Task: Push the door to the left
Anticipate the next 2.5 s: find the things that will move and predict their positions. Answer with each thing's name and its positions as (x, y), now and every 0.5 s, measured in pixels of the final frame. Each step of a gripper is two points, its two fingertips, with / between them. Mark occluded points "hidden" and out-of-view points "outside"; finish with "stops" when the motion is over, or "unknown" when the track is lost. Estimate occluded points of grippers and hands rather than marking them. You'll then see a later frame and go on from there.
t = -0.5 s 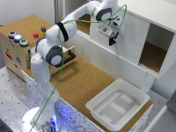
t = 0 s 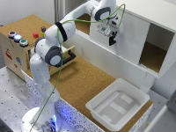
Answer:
white sliding cabinet door: (117, 30) (117, 30) (117, 30) (117, 30) (115, 29) (112, 27)
gripper: (115, 35)/(106, 31) (115, 34)/(106, 30) (116, 35)/(107, 31) (113, 34)/(109, 32) (112, 33)/(109, 32) (108, 31)/(105, 30)

